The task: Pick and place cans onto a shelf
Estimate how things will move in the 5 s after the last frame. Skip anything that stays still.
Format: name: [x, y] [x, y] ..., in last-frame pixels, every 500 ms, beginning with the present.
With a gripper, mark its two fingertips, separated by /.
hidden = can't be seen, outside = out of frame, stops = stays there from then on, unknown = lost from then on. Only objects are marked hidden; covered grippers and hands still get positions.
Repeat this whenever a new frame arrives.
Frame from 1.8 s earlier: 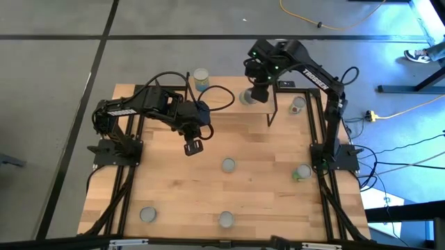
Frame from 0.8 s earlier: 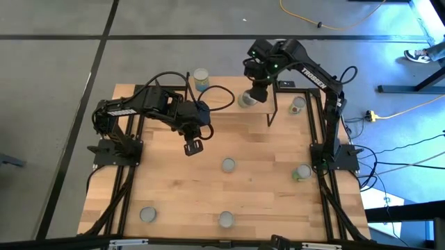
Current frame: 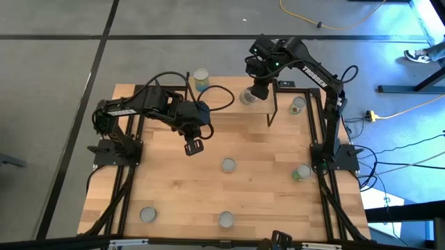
robot's left gripper: [201, 135]/[201, 135] [201, 135]/[201, 135] [201, 135]/[201, 135] [201, 135]/[201, 135] [201, 135]/[201, 135] [201, 135]/[201, 135] [201, 135]/[201, 135] [203, 132]/[203, 132] [233, 105]/[233, 105] [259, 116]/[259, 116] [260, 107]/[260, 107]
robot's right gripper: [254, 88]/[254, 88] [254, 89]/[254, 88] [256, 94]/[256, 94] [257, 90]/[257, 90] [256, 90]/[256, 90] [256, 89]/[256, 88] [255, 88]/[255, 87] [257, 78]/[257, 77] [280, 77]/[280, 77] [305, 71]/[305, 71] [305, 72]/[305, 71]

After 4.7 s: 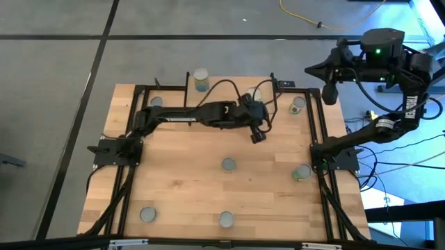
can with yellow and blue label: [252, 99] [251, 94] [250, 89] [249, 86] [247, 85] [246, 83] [246, 83] [246, 83] [243, 83] [234, 81] [230, 80]
robot's left gripper: [265, 117]/[265, 117] [259, 102]/[259, 102] [254, 93]/[254, 93] [249, 84]/[249, 84] [259, 76]/[259, 76] [241, 68]/[241, 68] [223, 78]/[223, 78] [219, 76]/[219, 76] stops
robot's right gripper: [305, 71]/[305, 71] [305, 73]/[305, 72] [305, 74]/[306, 74] [306, 75]/[306, 75] [305, 76]/[305, 76] [283, 82]/[283, 82] [263, 81]/[263, 81] [258, 79]/[259, 79] [252, 80]/[252, 80] [243, 80]/[243, 80] [237, 78]/[237, 78]

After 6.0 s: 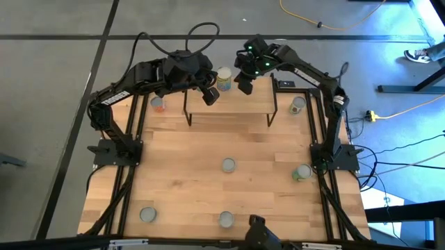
robot's left gripper: [217, 73]/[217, 73] [216, 78]/[216, 78] [213, 91]/[215, 95] [208, 113]/[209, 116] stops
robot's right gripper: [235, 81]/[235, 81] [257, 81]/[257, 80] [273, 83]/[274, 81] [286, 91]/[289, 87] [293, 96]/[297, 94] [295, 94]/[299, 93] [294, 99]/[299, 99] [292, 102]/[296, 101] stops

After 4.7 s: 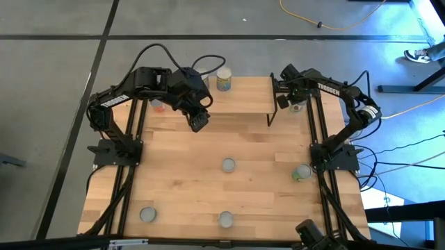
can with green and white label: [298, 104] [299, 99] [300, 96] hidden [289, 82] [273, 88] [259, 87] [253, 88] [251, 83] hidden hidden
robot's right gripper: [295, 103]/[296, 102] [293, 100]/[294, 100] [300, 93]/[301, 93] [303, 78]/[303, 77] [295, 80]/[295, 80] [273, 91]/[273, 91] [259, 89]/[259, 89] [254, 90]/[255, 90] [256, 83]/[256, 83] [257, 81]/[257, 81] [251, 84]/[251, 84]

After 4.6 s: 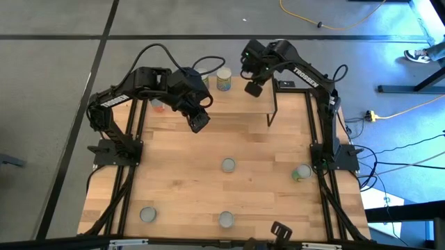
robot's left gripper: [208, 116]/[210, 119] [208, 116]/[210, 119] [208, 116]/[210, 119] [208, 116]/[210, 119] [208, 117]/[210, 120] [195, 135]/[196, 138] [209, 152]/[209, 157] [264, 145]/[263, 150] [283, 153]/[282, 158] [283, 156]/[282, 161] [282, 157]/[281, 162]
robot's right gripper: [256, 81]/[256, 81] [250, 84]/[250, 84] [248, 85]/[248, 84] [248, 82]/[249, 80] [254, 78]/[255, 75] [274, 86]/[274, 84] [307, 105]/[306, 102] [323, 105]/[322, 102] [324, 109]/[323, 106] [322, 131]/[322, 128] [324, 144]/[324, 141]

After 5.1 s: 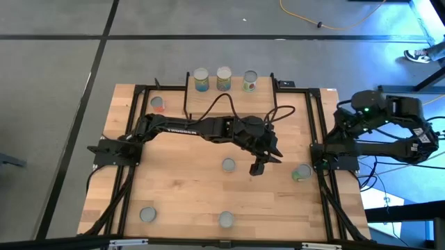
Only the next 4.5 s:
robot's right gripper: [322, 143]/[322, 141] [315, 153]/[316, 151] [310, 155]/[311, 153] [309, 157]/[311, 156] [309, 161]/[310, 159] [306, 162]/[308, 160] [304, 164]/[306, 162] [303, 165]/[304, 163] [302, 163]/[303, 161] [298, 163]/[298, 162]

